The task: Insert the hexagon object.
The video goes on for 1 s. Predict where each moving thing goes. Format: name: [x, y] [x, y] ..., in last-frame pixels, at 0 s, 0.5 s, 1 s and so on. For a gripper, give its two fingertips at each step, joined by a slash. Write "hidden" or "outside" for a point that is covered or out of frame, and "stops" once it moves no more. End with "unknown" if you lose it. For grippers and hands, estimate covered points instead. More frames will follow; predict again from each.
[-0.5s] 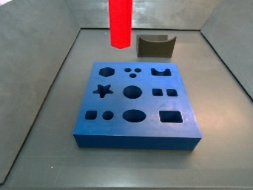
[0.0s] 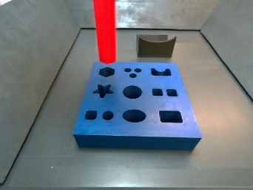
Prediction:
red hexagonal peg: [106, 26] [102, 35] [102, 41]
robot gripper: outside [88, 14]/[112, 14] [89, 21]/[112, 22]

